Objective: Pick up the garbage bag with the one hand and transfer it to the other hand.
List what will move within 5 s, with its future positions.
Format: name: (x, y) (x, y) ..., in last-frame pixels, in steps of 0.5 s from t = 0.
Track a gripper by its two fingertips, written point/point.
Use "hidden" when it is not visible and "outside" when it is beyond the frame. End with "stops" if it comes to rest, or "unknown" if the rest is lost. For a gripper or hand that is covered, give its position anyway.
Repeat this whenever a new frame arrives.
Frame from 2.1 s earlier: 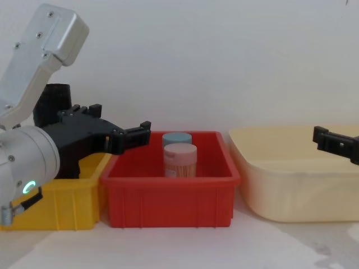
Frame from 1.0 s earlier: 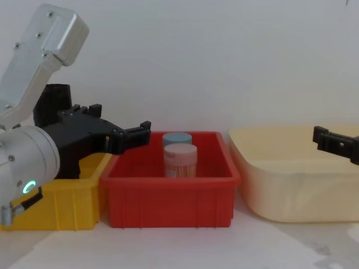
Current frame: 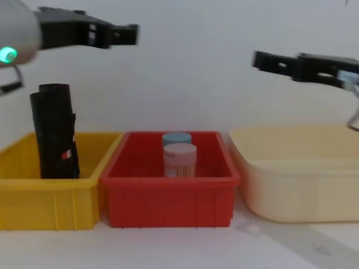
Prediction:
left gripper: (135, 34)/(82, 19) (36, 49)/(1, 43) (8, 85)/(0, 82) (15, 112)/(0, 106) (27, 121)/(2, 111) (42, 125)/(10, 112) (49, 128)/(21, 115) (71, 118)/(43, 105) (80, 114)/(53, 101) (82, 112)/(55, 100) (83, 112)/(55, 100)
right gripper: (256, 60)/(301, 61) (175, 66)/(213, 66) (167, 90)/(202, 88) (177, 107)/(212, 103) (175, 115)/(210, 111) (170, 119)/(205, 115) (162, 122)/(196, 118) (158, 127)/(192, 122) (156, 131)/(189, 126) (152, 136)/(184, 130) (153, 144)/(183, 137)

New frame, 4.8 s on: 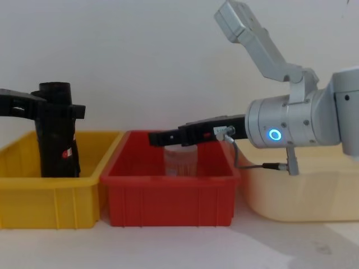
black garbage bag roll: (55, 146) (55, 146) (55, 146) (55, 146) (55, 146) (55, 146) (56, 146) (60, 135) (77, 85) (119, 37) (184, 24)
toothpick jar with pink lid: (181, 171) (181, 171) (181, 171) (181, 171) (185, 169) (185, 169) (185, 168) (188, 155) (208, 100) (255, 60) (296, 102)
left gripper: (83, 112)/(55, 100) (84, 112)/(56, 100) (84, 112)/(56, 100) (84, 112)/(56, 100) (83, 111)/(57, 100) (79, 110)/(62, 102) (77, 109)/(66, 103) (80, 99)/(69, 93) (95, 49)/(83, 45) (133, 0)/(122, 0) (193, 0)/(180, 0)
right gripper: (151, 140)/(181, 133) (155, 152)/(185, 143) (160, 155)/(190, 146) (163, 157)/(187, 147) (166, 156)/(177, 150) (166, 156)/(177, 150) (166, 155)/(177, 149) (170, 140)/(181, 135) (192, 82)/(203, 79) (242, 37)/(252, 36) (287, 53)/(296, 52)

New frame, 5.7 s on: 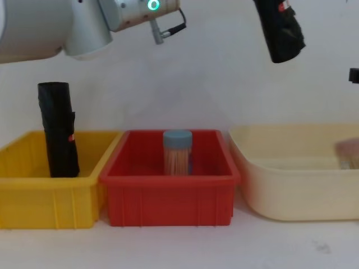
black garbage bag roll: (274, 6) (297, 7) (306, 9) (309, 9) (310, 10) (311, 10) (310, 10) (309, 10) (316, 9) (343, 12) (358, 43)
toothpick jar with pink lid: (354, 160) (324, 163) (321, 164) stops
left gripper: (276, 0)/(263, 0) (300, 0)/(286, 0) (309, 0)/(295, 0) (311, 0)/(298, 0) (312, 0)/(299, 0) (313, 0)/(300, 0) (313, 0)/(300, 0) (316, 0)/(295, 0) (320, 0)/(289, 0) stops
right gripper: (351, 76)/(358, 74) (343, 73)/(358, 70) (326, 66)/(358, 56) (314, 61)/(355, 43) (304, 52)/(345, 32) (293, 43)/(335, 22) (295, 37)/(318, 25) (295, 34)/(311, 26) (303, 34)/(319, 26) (330, 38)/(345, 30) (352, 44)/(358, 34)

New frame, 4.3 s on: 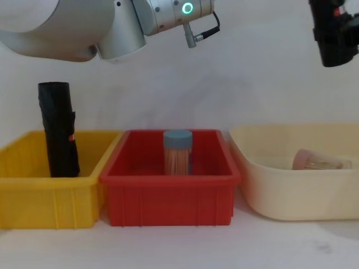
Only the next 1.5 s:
black garbage bag roll: (329, 9) (358, 25) (358, 81) (358, 161)
right gripper: (315, 34)/(332, 26) (348, 42)/(358, 33) (356, 47)/(358, 35) (356, 50)/(358, 35)

